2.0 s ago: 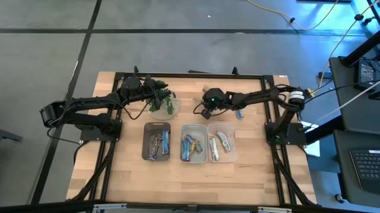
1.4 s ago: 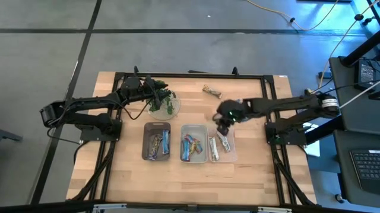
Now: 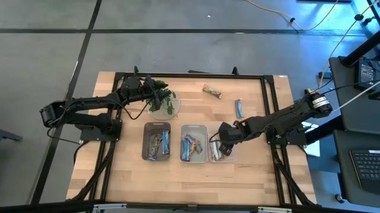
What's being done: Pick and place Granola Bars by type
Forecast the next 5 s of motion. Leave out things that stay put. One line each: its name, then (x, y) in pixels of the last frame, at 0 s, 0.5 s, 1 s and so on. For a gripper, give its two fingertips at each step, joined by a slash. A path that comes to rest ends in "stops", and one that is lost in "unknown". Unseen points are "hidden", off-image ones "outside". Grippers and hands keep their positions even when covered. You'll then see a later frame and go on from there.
blue granola bar: (239, 109) (239, 109) (239, 109) (239, 109) (239, 109) hidden hidden (216, 93) (201, 101) (197, 103) (194, 105)
robot's left gripper: (169, 86)/(171, 92) (169, 86)/(171, 92) (169, 86)/(171, 92) (169, 86)/(171, 92) (169, 86)/(171, 92) (169, 86)/(171, 92) (169, 86)/(171, 92) (176, 91)/(177, 98) (185, 94)/(186, 101) (195, 101)/(194, 108) (195, 100)/(195, 107)
robot's right gripper: (222, 143)/(225, 139) (239, 118)/(244, 114) (238, 108)/(244, 104) (235, 104)/(245, 100) (233, 110)/(243, 107) (237, 112)/(242, 110) (236, 110)/(238, 108) (216, 97)/(217, 95) (202, 106)/(202, 103) (198, 109)/(198, 106) (194, 110)/(195, 107)

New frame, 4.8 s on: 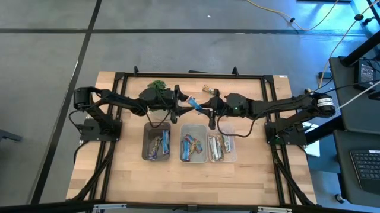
blue granola bar: (195, 105) (194, 106) (194, 107) (192, 121) (191, 133) (189, 135) (188, 135) (188, 135) (190, 133) (193, 132) (194, 131)
robot's left gripper: (195, 100)/(195, 108) (195, 100)/(195, 107) (195, 103)/(195, 105) (195, 116)/(194, 117) (194, 131)/(194, 133) (193, 133)/(193, 135) (192, 134)/(192, 136) (191, 134)/(191, 138) (191, 129)/(190, 135) (189, 131)/(187, 137) (185, 111)/(185, 117)
robot's right gripper: (196, 109)/(196, 106) (194, 110)/(195, 107) (195, 112)/(195, 109) (206, 118)/(207, 111) (207, 114)/(208, 107) (208, 112)/(209, 105) (211, 108)/(214, 102) (211, 108)/(214, 102) (211, 108)/(214, 102) (211, 104)/(215, 98) (212, 95)/(216, 90)

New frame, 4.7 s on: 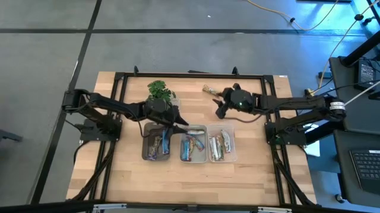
green and gold granola bar: (212, 92) (212, 92) (212, 92) (212, 92) (212, 92) (215, 92) (220, 119) (223, 137) (222, 143) stops
robot's left gripper: (189, 126)/(188, 133) (182, 105)/(182, 111) (180, 99)/(181, 105) (180, 98)/(181, 104) (180, 98)/(181, 104) (180, 98)/(181, 104) (179, 99)/(180, 106) (179, 100)/(180, 106) (179, 100)/(180, 106) (178, 98)/(179, 104) (174, 95)/(174, 101)
robot's right gripper: (213, 100)/(217, 94) (213, 92)/(218, 86) (209, 94)/(216, 86) (210, 97)/(215, 91) (212, 96)/(214, 94) (215, 95)/(216, 94) (220, 123)/(221, 121) (224, 142)/(226, 140) (224, 149)/(225, 147) (231, 147)/(233, 143) (227, 134)/(227, 130)

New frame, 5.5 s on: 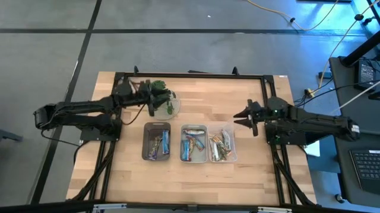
robot's left gripper: (169, 91)/(170, 97) (158, 95)/(159, 101) (152, 99)/(153, 105) (151, 103)/(152, 109) (148, 100)/(150, 105) stops
robot's right gripper: (234, 122)/(233, 117) (237, 110)/(238, 105) (242, 107)/(244, 102) (241, 112)/(242, 107) (238, 112)/(239, 106) stops

